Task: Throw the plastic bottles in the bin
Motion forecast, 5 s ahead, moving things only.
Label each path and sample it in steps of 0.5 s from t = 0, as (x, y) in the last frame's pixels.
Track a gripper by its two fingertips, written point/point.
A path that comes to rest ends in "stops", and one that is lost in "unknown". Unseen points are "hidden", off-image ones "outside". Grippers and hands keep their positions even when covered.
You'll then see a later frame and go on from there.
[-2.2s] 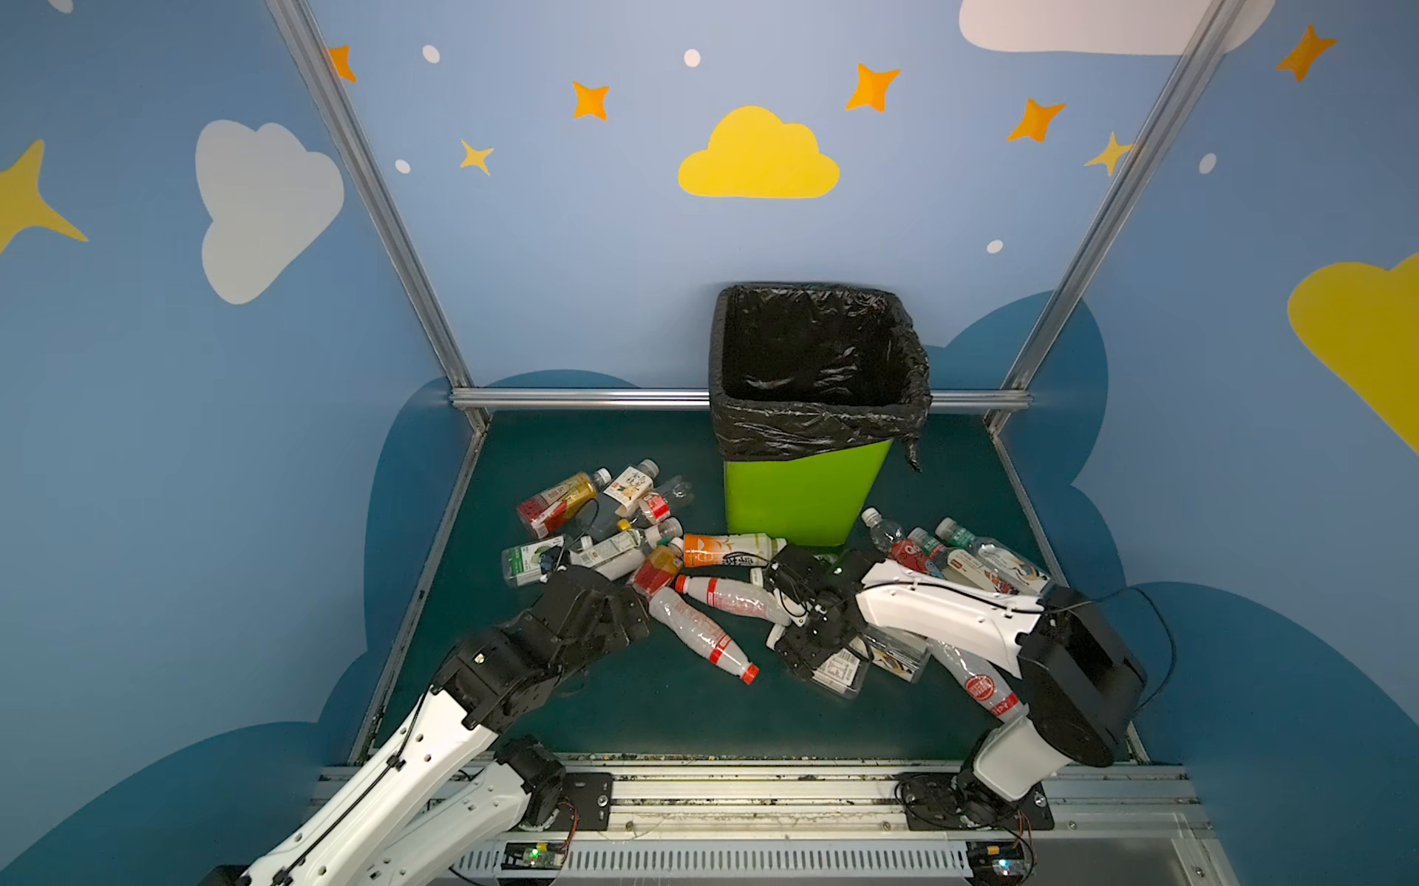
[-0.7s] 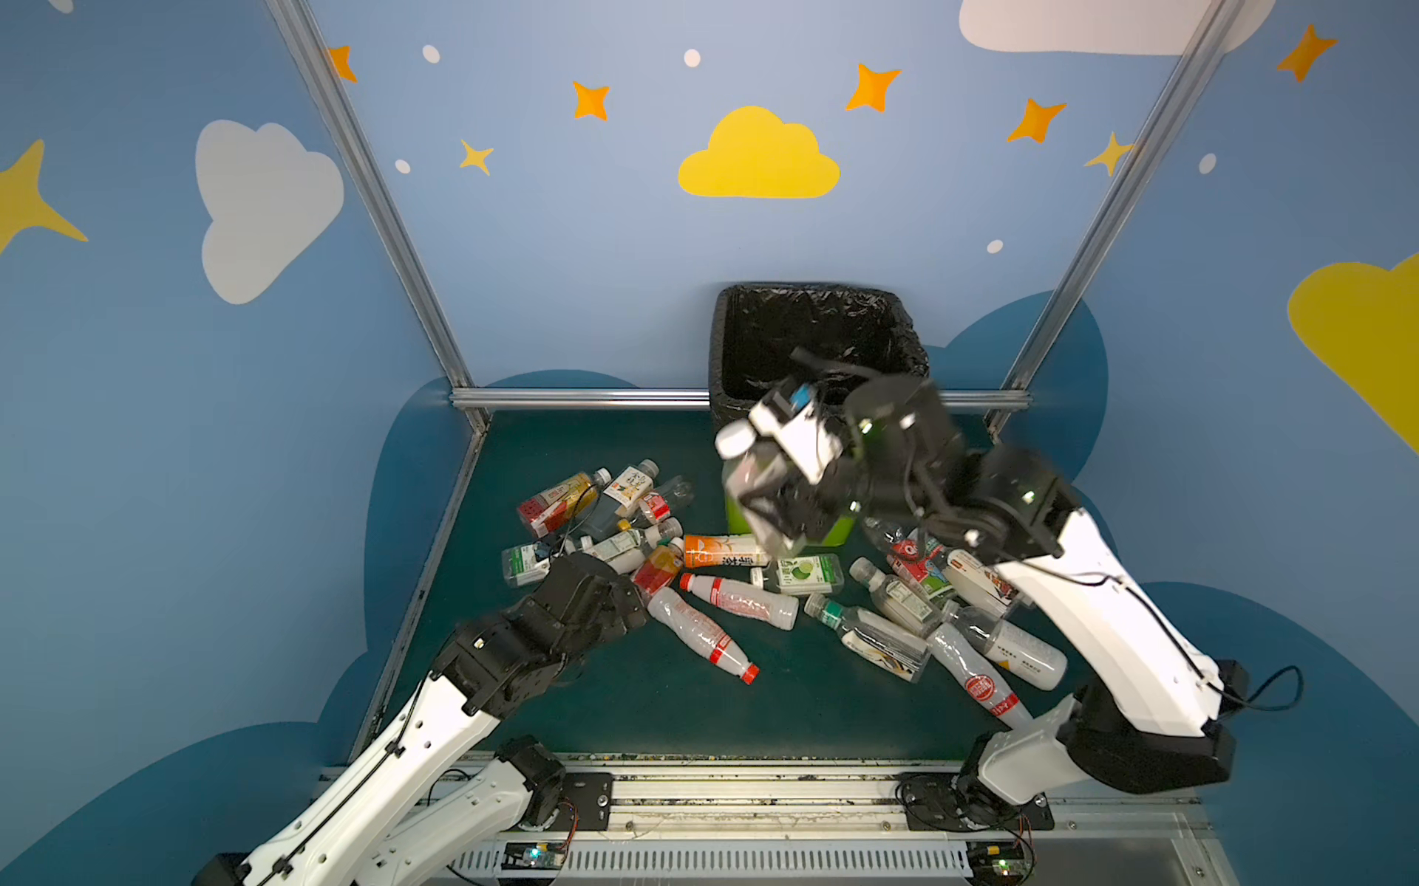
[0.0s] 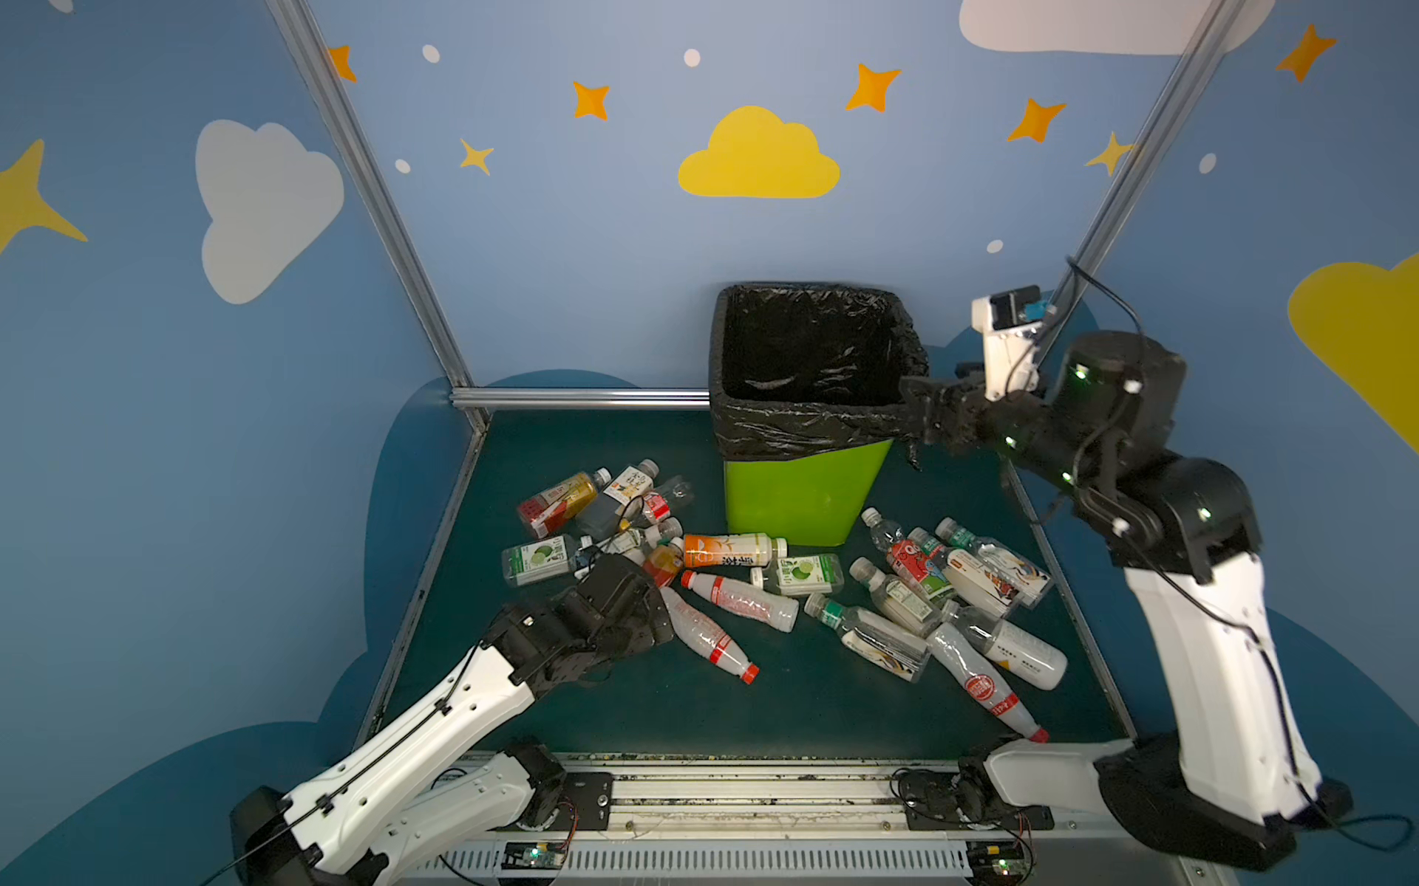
tall bottle with red cap: (701, 633) (701, 633) (701, 633) (701, 633) (701, 633) (705, 635) (695, 627) (668, 609) (737, 404) (802, 444) (824, 513)
robot's left gripper: (609, 640)/(666, 617) (622, 661)/(673, 630) (649, 652)/(696, 620) (671, 641)/(715, 613) (673, 639)/(716, 614) (679, 632)/(712, 614) (682, 621)/(710, 608) (651, 601)/(679, 584) (665, 357)/(703, 341) (731, 353)/(798, 352) (604, 475)/(673, 464)
robot's right gripper: (897, 384)/(948, 371) (874, 597)/(908, 585) (846, 633)/(876, 624) (841, 637)/(870, 627) (841, 637)/(871, 626) (842, 637)/(872, 625) (843, 635)/(873, 624) (837, 631)/(866, 620) (823, 613)/(851, 603) (834, 599)/(866, 592) (795, 516)/(819, 518)

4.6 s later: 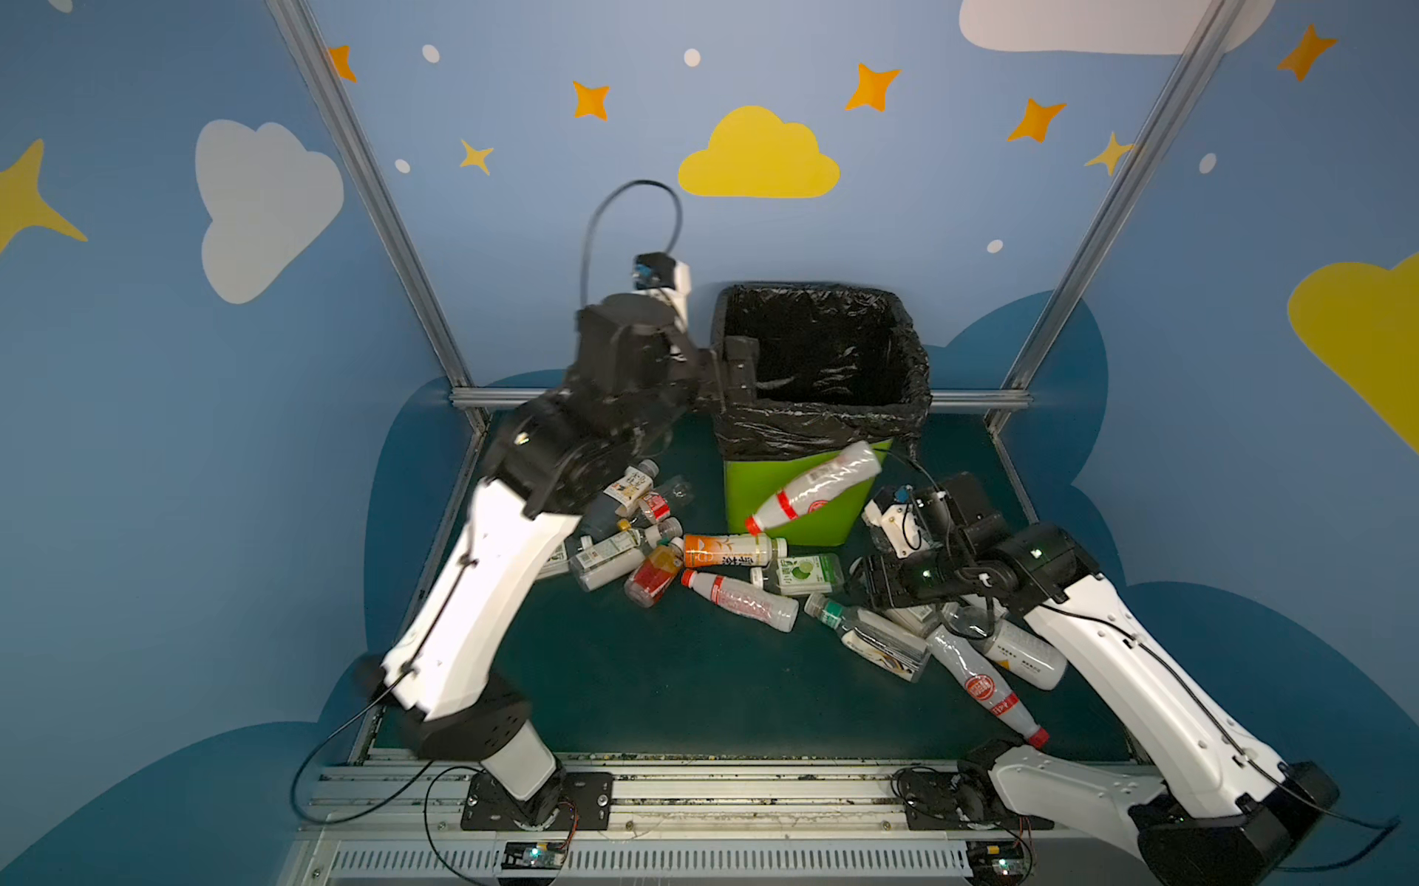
tall bottle with red cap: (816, 485) (826, 523) (831, 540) stops
tall bottle with red cap: (741, 598) (728, 616) (727, 624) (734, 622) (733, 623) (729, 626) (735, 597) (792, 339) (803, 390) hidden hidden
robot's left gripper: (676, 349)/(751, 345) (609, 564)/(672, 551) (601, 638)/(654, 609) (596, 638)/(649, 608) (581, 642)/(636, 613) (564, 651)/(619, 620) (564, 647)/(621, 618) (564, 615)/(624, 589) (555, 610)/(617, 584) (591, 619)/(649, 596) (598, 611)/(658, 601)
robot's right gripper: (843, 590)/(875, 586) (794, 538)/(818, 541) (762, 630)/(794, 620) (724, 630)/(759, 618) (713, 629)/(748, 613) (715, 627)/(736, 616) (712, 637)/(732, 623) (727, 400)/(755, 386) (830, 361)/(889, 351) (967, 495)/(1011, 500) (899, 598)/(924, 604)

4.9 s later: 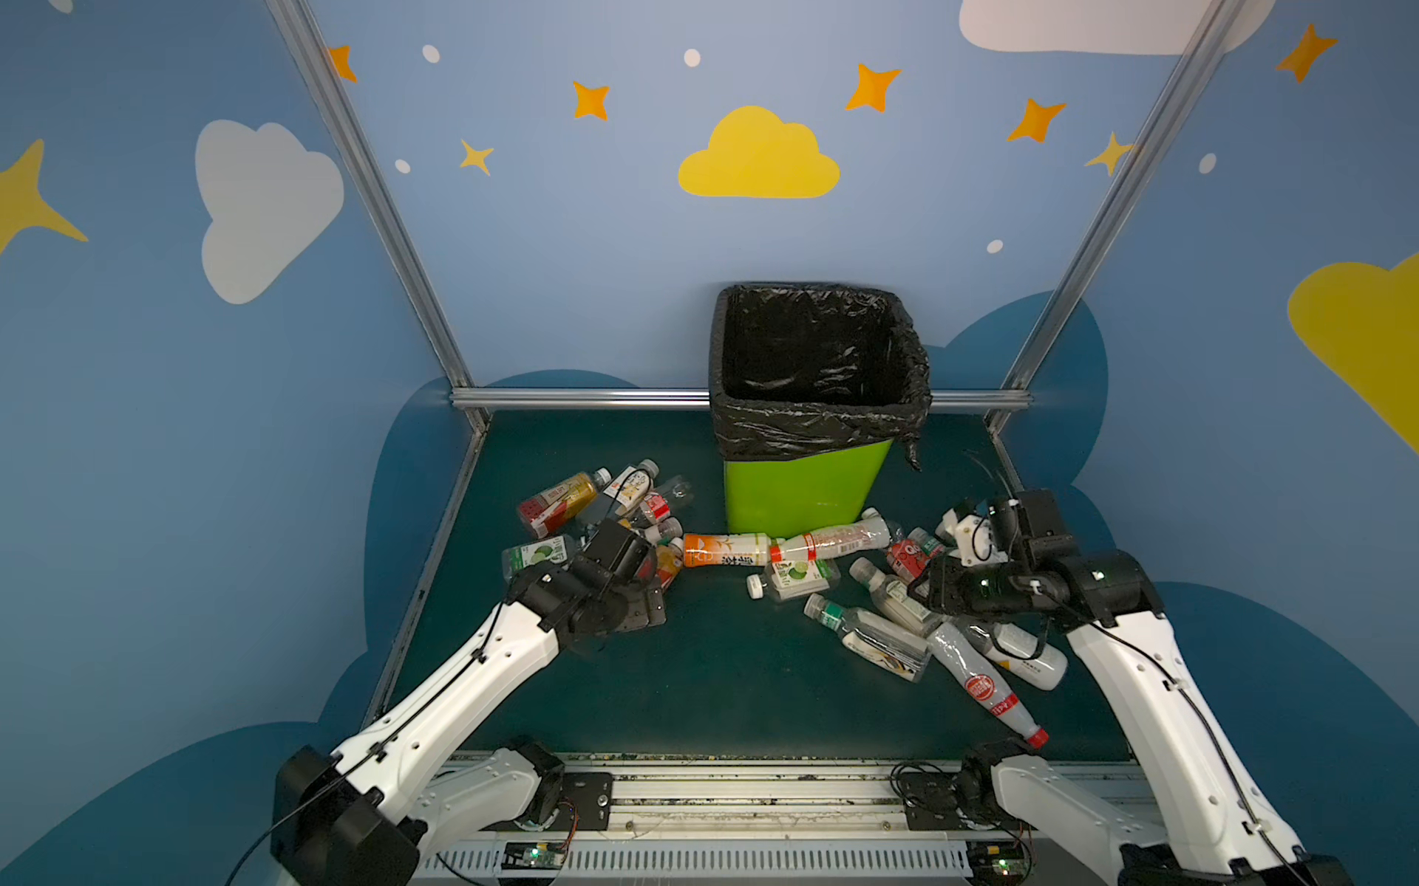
red and yellow label bottle: (656, 571) (656, 571) (656, 572) (655, 574) (654, 575) (638, 569) (659, 402) hidden hidden hidden hidden
robot's left gripper: (596, 617)/(656, 604) (617, 575)/(673, 580) (630, 560)/(679, 566) (635, 569)/(679, 576) (644, 573)/(671, 577) (623, 571)/(653, 571) (624, 429)/(656, 423) (728, 353)/(786, 351) (608, 473)/(673, 469) (590, 558)/(650, 542) (568, 577)/(628, 557)
robot's right gripper: (909, 590)/(934, 596) (853, 633)/(877, 634) (844, 638)/(869, 638) (846, 635)/(872, 634) (844, 631)/(871, 630) (845, 629)/(873, 628) (818, 603)/(844, 601) (804, 594)/(831, 591) (847, 612)/(884, 606) (856, 634)/(900, 616) (853, 644)/(896, 621)

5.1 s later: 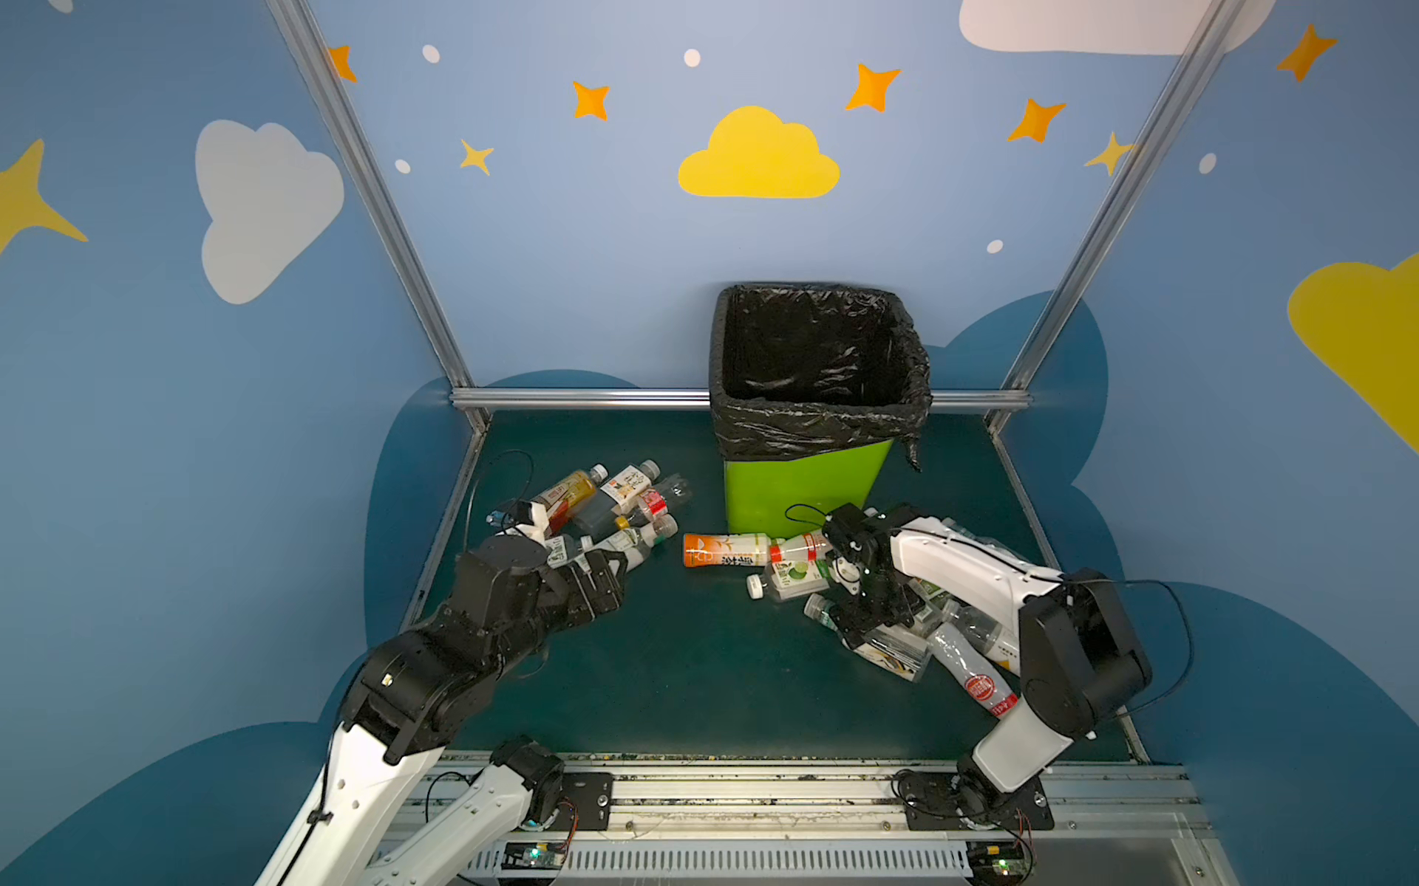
clear bottle with green neck band: (871, 638) (866, 643) (855, 654) (837, 662) (753, 673) (749, 455) (815, 370) hidden hidden hidden hidden
robot's left gripper: (565, 579)/(625, 559) (548, 590)/(609, 568) (545, 592)/(606, 569) (548, 608)/(609, 584) (553, 614)/(614, 589) (560, 603)/(621, 580) (561, 589)/(624, 568) (577, 602)/(637, 581) (581, 624)/(642, 608) (580, 568)/(640, 563) (588, 541)/(641, 551)
robot's right gripper: (853, 646)/(895, 622) (844, 652)/(883, 628) (837, 662)/(869, 643) (826, 669)/(847, 654) (752, 685)/(766, 659) (729, 489)/(751, 454) (836, 337)/(894, 322) (1037, 398)/(1104, 414) (966, 524)/(1000, 540) (899, 589)/(930, 597) (864, 641)/(896, 642)

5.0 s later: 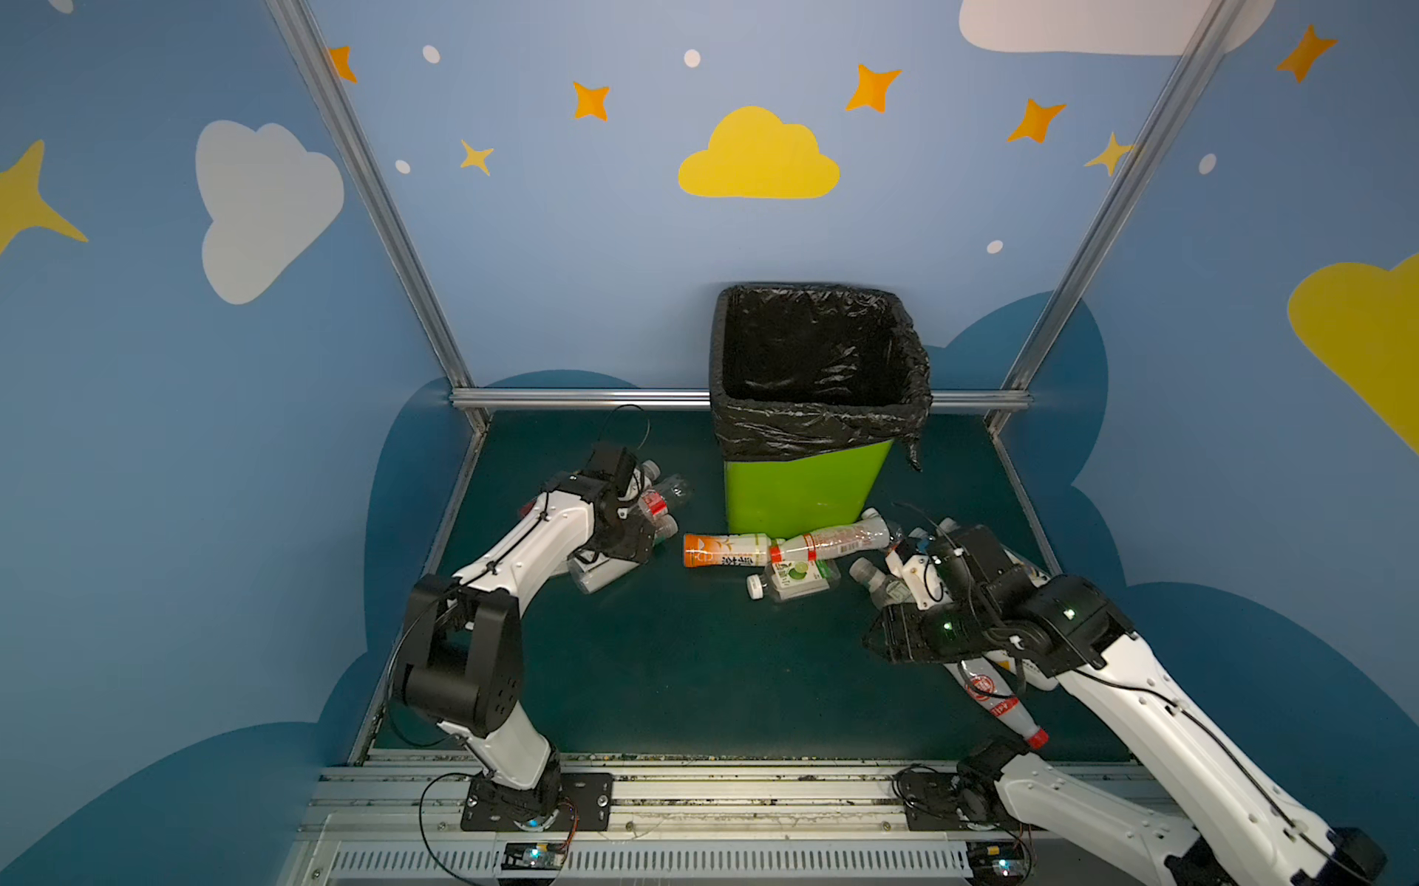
clear bottle with white label: (621, 554) (621, 554) (623, 558) (621, 563) (605, 554) (594, 470) (739, 308) (843, 368) stops
robot's left gripper: (588, 541)/(641, 551) (590, 545)/(639, 557) (596, 556)/(640, 564) (614, 570)/(628, 571) (594, 562)/(619, 561) (558, 506)/(587, 498) (722, 303)/(778, 301) (665, 359)/(732, 360) (593, 562)/(657, 551) (594, 620)/(652, 601) (603, 614)/(661, 597)
robot's right gripper: (864, 641)/(896, 642) (843, 633)/(878, 630) (839, 631)/(874, 628) (841, 629)/(877, 626) (841, 624)/(877, 620) (825, 613)/(860, 606) (808, 596)/(842, 587) (851, 582)/(889, 576) (866, 578)/(910, 581) (864, 565)/(891, 589) (862, 544)/(884, 574)

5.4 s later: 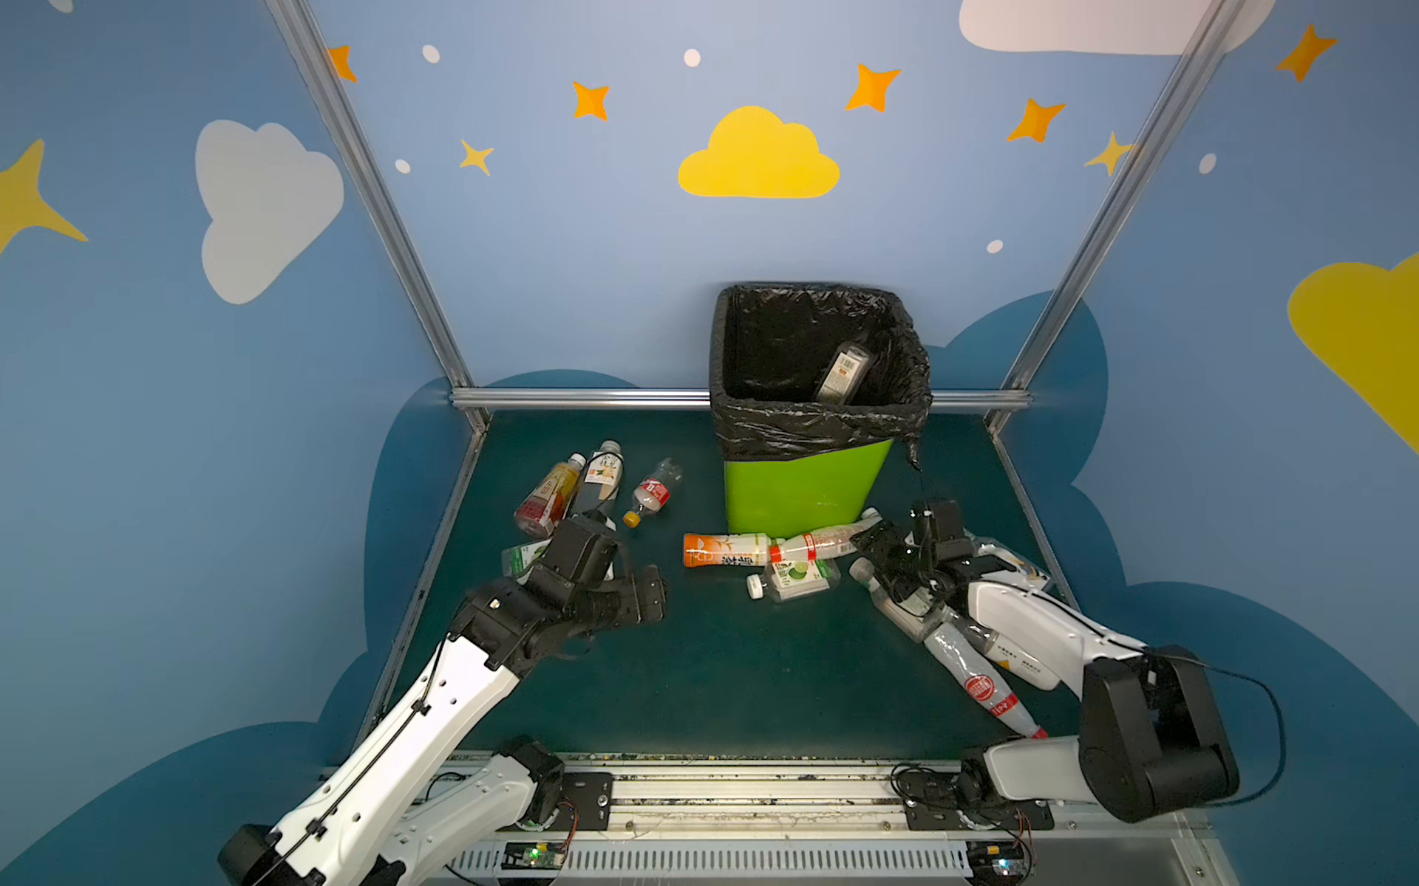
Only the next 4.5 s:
tall bottle with red cap: (831, 540) (826, 542) (820, 556) (862, 543) (980, 521) (993, 269) (838, 363) (776, 401) stops
robot's left gripper: (608, 603)/(667, 590) (612, 597)/(671, 586) (612, 598)/(671, 587) (609, 599)/(669, 588) (617, 570)/(677, 561) (617, 557)/(678, 549) (580, 562)/(643, 546) (547, 555)/(604, 524) (522, 528)/(577, 501) (512, 503)/(566, 491)
robot's right gripper: (854, 538)/(875, 571) (848, 523)/(865, 555) (840, 523)/(851, 547) (865, 510)/(872, 529) (1004, 479)/(1009, 487) (925, 202)/(957, 214) (953, 295)/(1002, 299) (838, 498)/(867, 485) (820, 640)/(846, 623) (809, 644)/(836, 629)

